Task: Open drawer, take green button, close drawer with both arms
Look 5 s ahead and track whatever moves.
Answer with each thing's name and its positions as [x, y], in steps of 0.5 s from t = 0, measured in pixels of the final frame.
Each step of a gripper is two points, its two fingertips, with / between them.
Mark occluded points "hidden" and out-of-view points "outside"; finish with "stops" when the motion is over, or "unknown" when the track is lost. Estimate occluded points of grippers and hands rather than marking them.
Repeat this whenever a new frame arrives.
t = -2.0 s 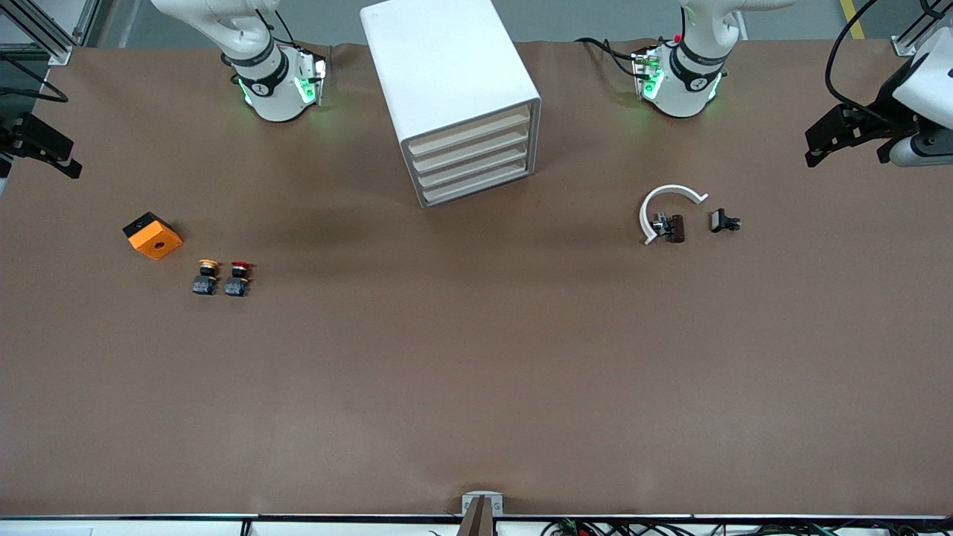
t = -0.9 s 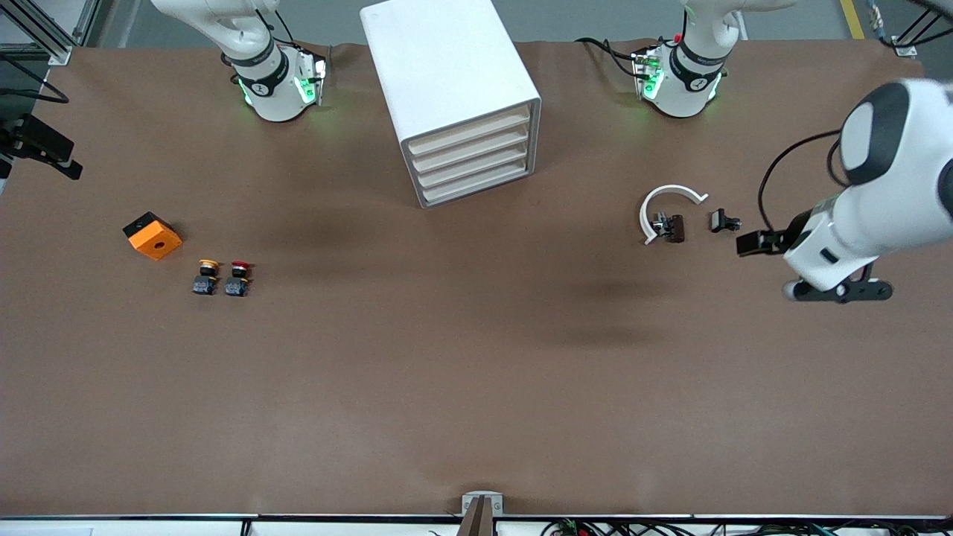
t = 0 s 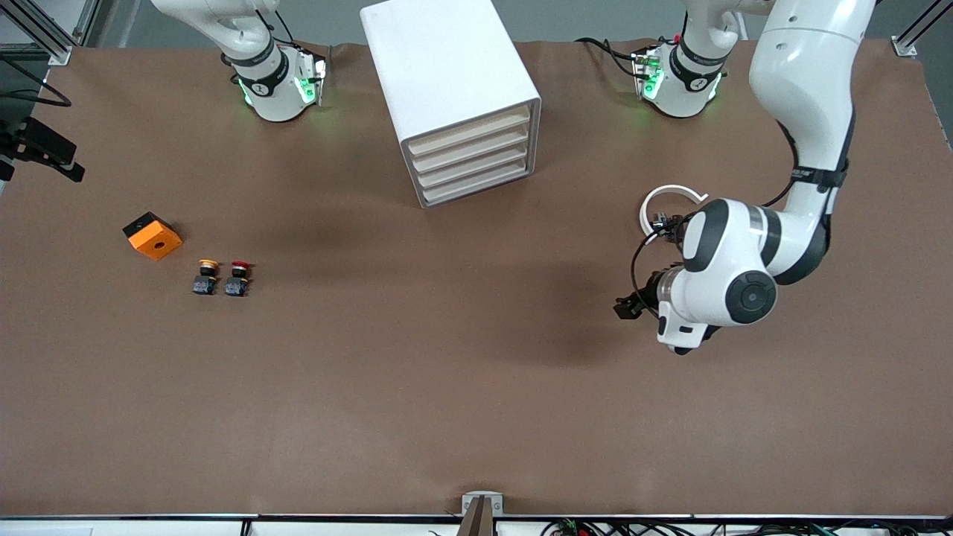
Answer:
white drawer: [456, 125] [456, 125] [456, 125] [456, 125] [456, 125] [456, 125] [456, 125] [456, 125] [459, 132] [467, 152] [475, 171]
green push button: hidden hidden hidden hidden hidden hidden hidden hidden [460, 159] [466, 173] [474, 189]
robot's left gripper: [619, 301]/[651, 276] [578, 295]/[595, 259] [551, 280]/[554, 241] [524, 244]/[528, 208] [498, 207]/[502, 177] [485, 194]/[483, 170] [477, 177]/[474, 159] [471, 165]/[468, 157] [472, 167]/[471, 164] [485, 195]/[484, 192] [491, 222]/[489, 213]
robot's right gripper: [14, 175]/[80, 176] [14, 175]/[80, 176] [28, 178]/[94, 177] [67, 192]/[131, 188] [95, 207]/[156, 201] [133, 214]/[192, 204] [190, 203]/[245, 198] [257, 179]/[308, 185] [310, 171]/[360, 183] [367, 163]/[413, 183] [410, 163]/[449, 189]

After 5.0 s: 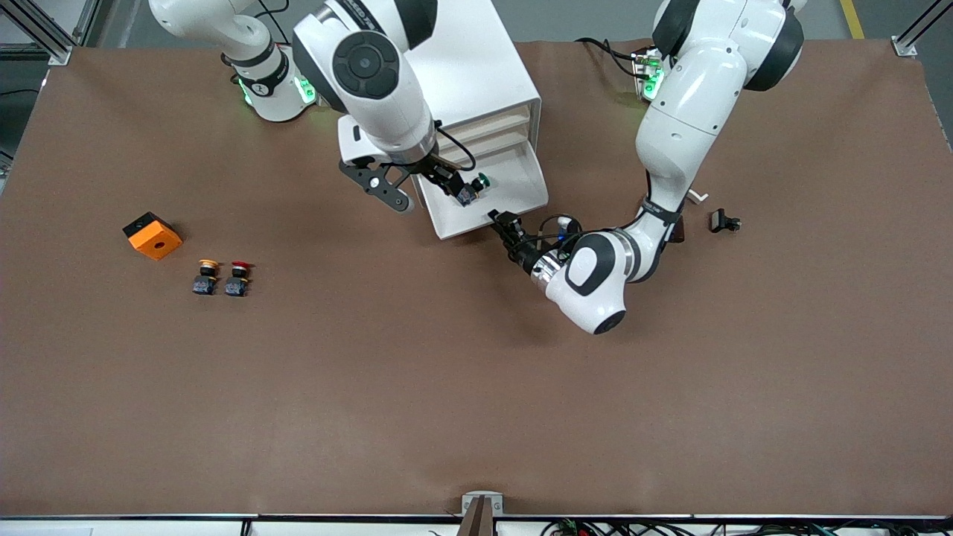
green push button: [474, 189] [474, 189] hidden hidden hidden hidden hidden hidden hidden hidden [362, 195]
robot's left gripper: [491, 221]/[489, 212] [505, 252]/[499, 222] [561, 290]/[554, 252] [645, 324]/[642, 275] [695, 312]/[713, 262] [735, 275]/[774, 236] [725, 282]/[773, 260] [654, 303]/[699, 292] [583, 298]/[627, 295] [537, 283]/[576, 280] [495, 245]/[531, 239]
robot's right gripper: [410, 163]/[449, 189] [434, 173]/[467, 203] [448, 177]/[479, 204] [451, 178]/[481, 204] [449, 184]/[479, 210] [448, 185]/[478, 210] [453, 189]/[473, 206] [458, 192]/[471, 203] [456, 197]/[469, 208] [414, 196]/[431, 208] [342, 206]/[363, 212]

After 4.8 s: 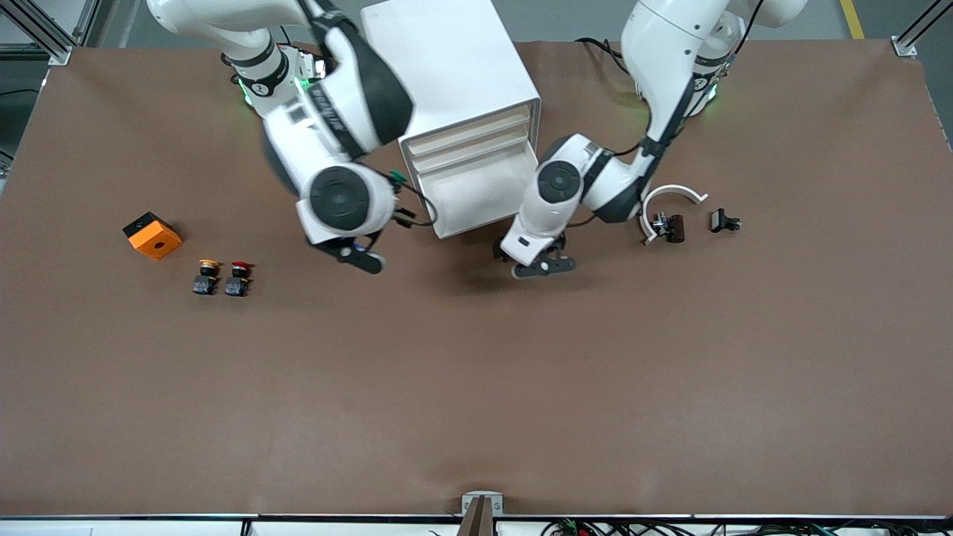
white drawer: [475, 171] [469, 158] [460, 135] [456, 126] stops
green push button: [392, 188] [297, 211] [256, 261] [250, 276] [249, 279] [256, 282] [264, 284] stops
robot's left gripper: [503, 257]/[540, 252] [490, 220]/[527, 214] [475, 197]/[512, 191] [470, 189]/[505, 182] [465, 189]/[501, 181] [466, 189]/[501, 181] [488, 238]/[524, 227] [587, 305]/[629, 289] [713, 310]/[760, 292] [781, 252]/[841, 239] [790, 181]/[855, 176]
robot's right gripper: [370, 200]/[389, 208] [284, 230]/[307, 232] [240, 282]/[261, 283] [233, 298]/[252, 300] [237, 296]/[255, 297] [247, 302]/[265, 303] [251, 298]/[268, 298] [248, 294]/[273, 294] [231, 287]/[271, 288] [203, 258]/[248, 260] [151, 212]/[202, 215]

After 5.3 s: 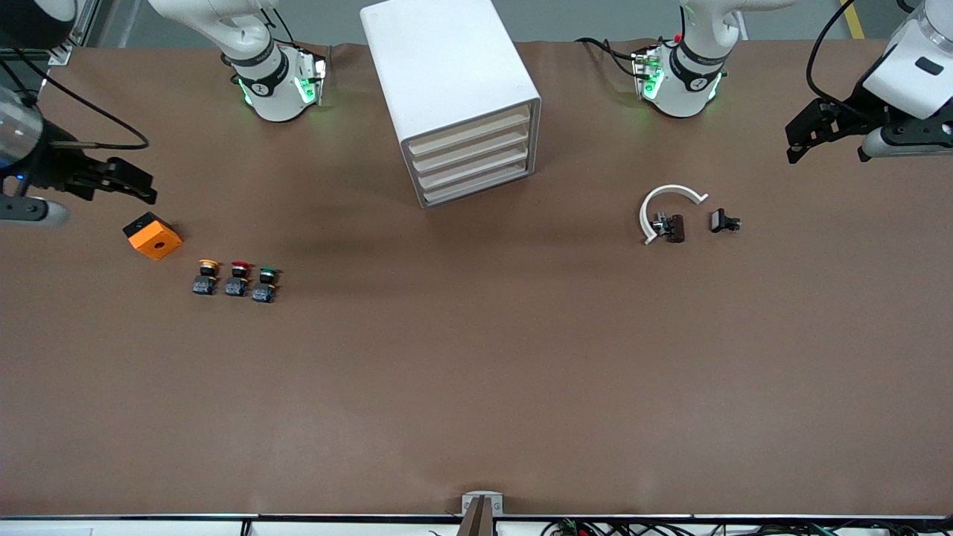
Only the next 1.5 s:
robot's right gripper: [95, 195]/[153, 198] [47, 192]/[107, 194] stops

